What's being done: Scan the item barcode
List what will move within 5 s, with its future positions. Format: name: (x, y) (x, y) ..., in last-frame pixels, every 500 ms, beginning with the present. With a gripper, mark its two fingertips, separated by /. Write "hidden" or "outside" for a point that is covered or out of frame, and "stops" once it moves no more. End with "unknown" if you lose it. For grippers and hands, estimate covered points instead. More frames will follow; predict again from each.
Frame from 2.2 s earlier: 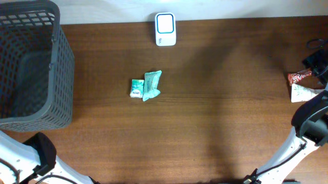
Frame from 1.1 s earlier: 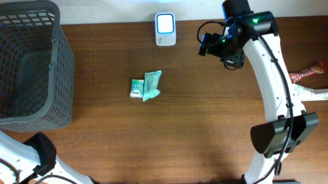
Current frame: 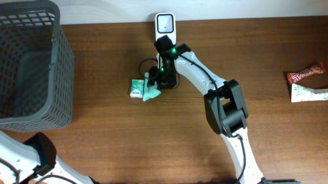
teal plastic pouch: (152, 85) (159, 87) (162, 87) (163, 86) (173, 73) (203, 48) (255, 52) (308, 81) stops
red candy bar: (306, 74) (306, 74) (306, 74) (306, 74) (306, 74) (306, 74) (306, 74) (305, 70) (304, 64) stops
robot's right gripper: (147, 86)/(159, 88) (168, 79)/(182, 81) (156, 78)/(170, 75) (154, 89)/(167, 85) (169, 51)/(174, 51) (158, 22)/(163, 23) (291, 53)/(295, 56) (299, 71)/(315, 86) (188, 48)/(209, 54) (134, 82)/(149, 85) (135, 93)/(135, 93)

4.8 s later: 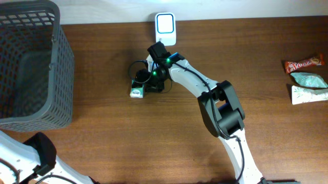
small green tissue pack: (137, 88) (131, 89) (165, 99) (176, 102) (176, 102) (164, 101) (164, 97) (169, 72) (171, 33) (194, 17) (268, 29)
robot's right gripper: (132, 87)/(144, 91) (133, 89)/(133, 89) (165, 106)/(167, 106) (167, 92)/(183, 87) (169, 106)/(178, 103) (157, 84)/(157, 84) (181, 86)/(195, 90) (168, 100)/(174, 100) (175, 36)/(175, 36) (179, 17)/(179, 17) (288, 33)/(288, 33)

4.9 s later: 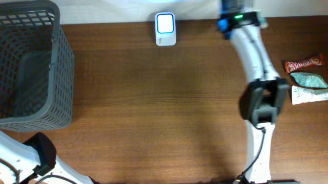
small green tissue pack: (261, 21) (297, 60) (318, 83) hidden (318, 83) stops
robot's right gripper: (262, 26)/(262, 26) outside (327, 63)/outside (279, 88)/(312, 103) (250, 106)/(281, 113) (246, 143)/(276, 145) (244, 154)/(275, 148) (244, 157)/(276, 149) (243, 180)/(275, 163) (242, 182)/(273, 165) outside/(276, 167)

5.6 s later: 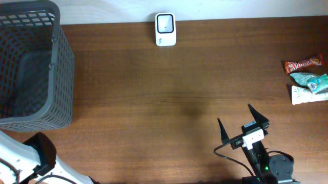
robot's left gripper: outside outside outside outside outside outside/(19, 22) (71, 91)/(106, 95) (83, 112)/(113, 114) (79, 118)/(108, 118) (83, 119)/(111, 118) (83, 119)/(110, 118)
robot's right gripper: (219, 118)/(247, 106) (229, 113)/(256, 109) (236, 110)/(263, 111) stops

